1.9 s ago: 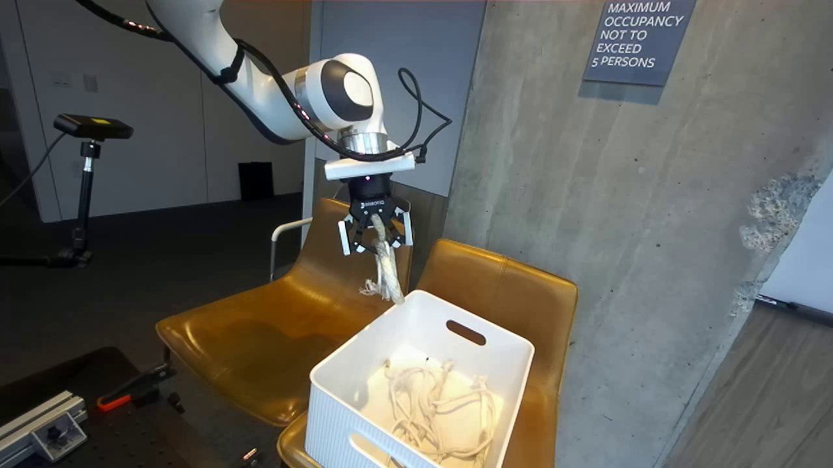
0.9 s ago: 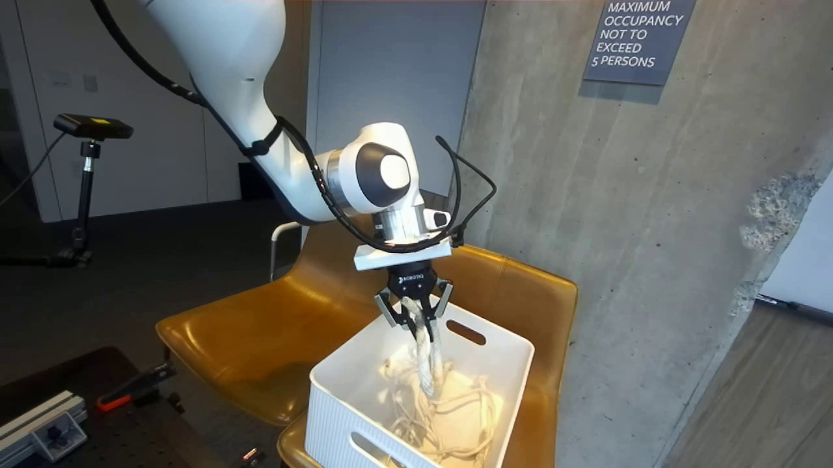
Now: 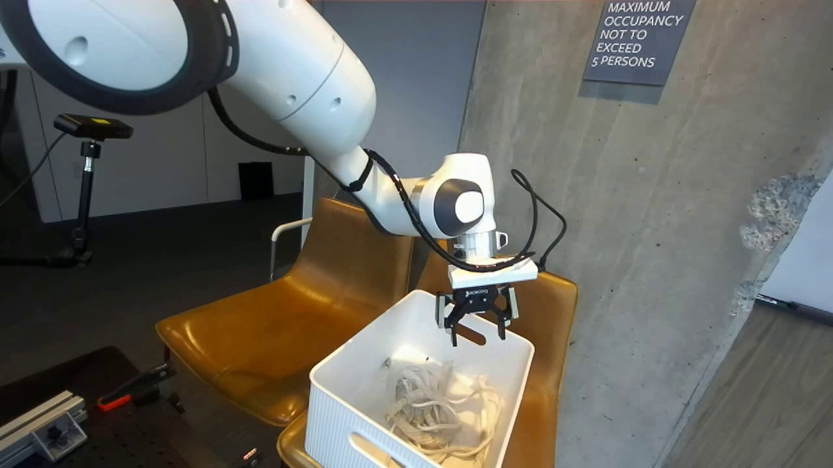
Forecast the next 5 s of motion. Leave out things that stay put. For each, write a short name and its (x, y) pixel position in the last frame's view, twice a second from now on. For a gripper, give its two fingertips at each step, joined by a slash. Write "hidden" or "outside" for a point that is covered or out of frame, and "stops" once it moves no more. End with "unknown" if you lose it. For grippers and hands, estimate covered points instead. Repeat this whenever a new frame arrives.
gripper: (500, 337)/(457, 344) (495, 328)/(450, 322) (477, 332)/(435, 326) (477, 349)/(431, 344) (469, 324)/(416, 317) (464, 339)/(406, 327) (484, 344)/(424, 342) (489, 351)/(436, 348) (478, 405)/(429, 391) (467, 439)/(421, 418) (464, 442)/(422, 422)

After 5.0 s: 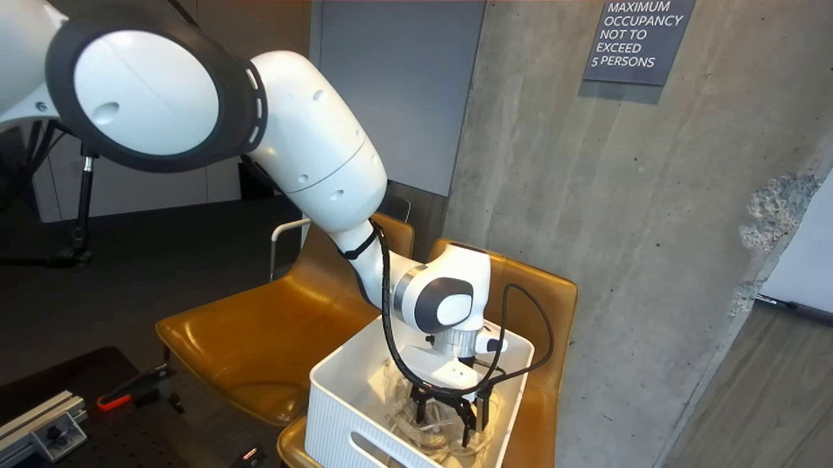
coiled white rope bundle: (423, 409) (426, 413) (432, 410) (440, 395) (474, 323) (440, 221) (370, 159) (269, 153) (201, 159) (265, 184) (287, 229)
long thin white rope: (437, 415) (440, 420) (445, 420) (451, 415) (461, 386) (452, 315) (401, 266) (330, 245) (259, 255) (297, 278) (310, 302)
gripper: (464, 442)/(422, 422) (459, 444)/(425, 427) (456, 438)/(445, 432) (466, 411)/(466, 411) (487, 311)/(487, 311) (452, 209)/(452, 209) (378, 150)/(378, 150) (278, 139)/(278, 139) (206, 150)/(206, 150) (278, 171)/(278, 171) (301, 218)/(301, 218)

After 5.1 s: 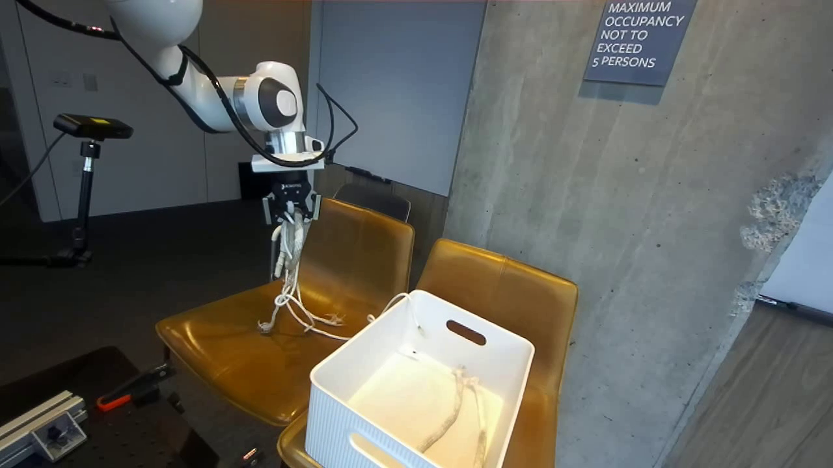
coiled white rope bundle: (288, 243) (290, 269) (326, 305) (347, 323) stops
gripper: (300, 231)/(300, 231) (301, 252)/(301, 252) (336, 254)/(323, 258) (343, 244)/(312, 254) (404, 248)/(376, 263) (420, 257)/(396, 267) (414, 268)/(391, 276) (400, 286)/(378, 294) (407, 292)/(385, 300) (413, 298)/(396, 305) (409, 300)/(404, 302)

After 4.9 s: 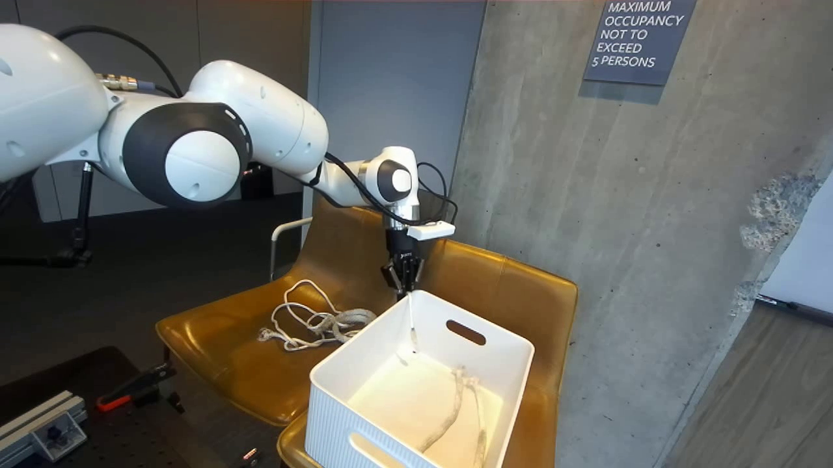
long thin white rope: (310, 322) (314, 318) (318, 314) (310, 314) (300, 314) (294, 318) stops
gripper: (409, 300)/(403, 303) (408, 296)/(407, 297) (395, 257)/(394, 258) (351, 215)/(349, 216) (297, 242)/(296, 242) (302, 261)/(300, 262) (293, 271)/(277, 275) (330, 256)/(296, 264) (396, 239)/(361, 246) (413, 240)/(380, 246) (422, 247)/(389, 253)

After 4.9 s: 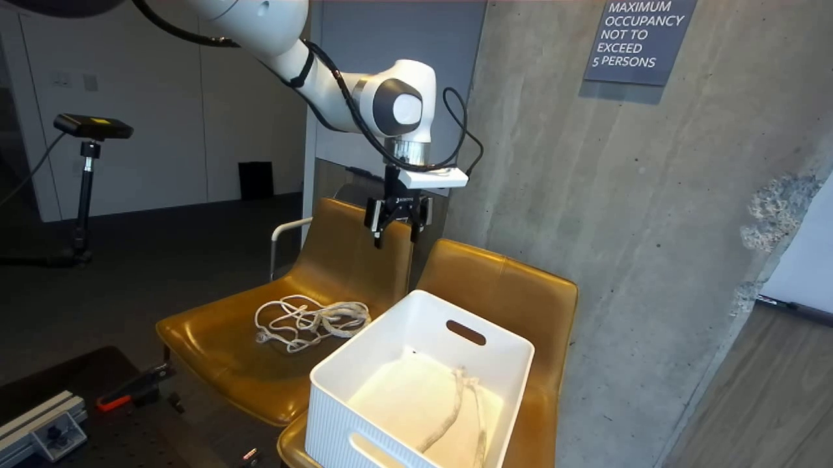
short thick white rope: (459, 424) (459, 424) (459, 424) (459, 424) (459, 424) (459, 424) (459, 424) (459, 426) (454, 411) (429, 370) (383, 310)
gripper: (414, 243)/(381, 248) (444, 272)/(408, 278) (449, 341)/(409, 353) (458, 398)/(410, 408) (453, 406)/(406, 409) (447, 430)/(402, 427) (445, 443)/(411, 440) (441, 444)/(433, 443) (451, 398)/(451, 398) (439, 313)/(439, 313) (366, 243)/(366, 243)

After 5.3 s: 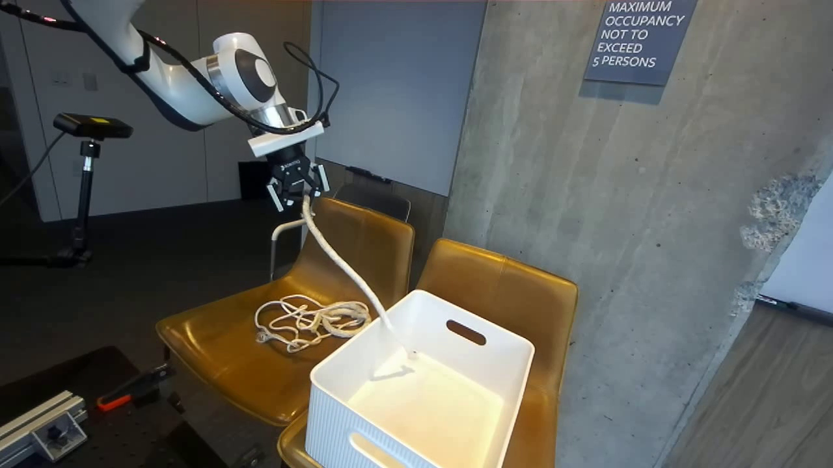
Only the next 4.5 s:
short thick white rope: (354, 276) (273, 268) (243, 284) (253, 305) (260, 313) (284, 310) (299, 322) (303, 331) stops
gripper: (315, 211)/(315, 211) (254, 188)/(254, 188) (262, 232)/(262, 232) (272, 283)/(272, 283) (276, 287)/(276, 287) (312, 269)/(312, 269) (323, 275)/(308, 280) (295, 274)/(260, 279) stops

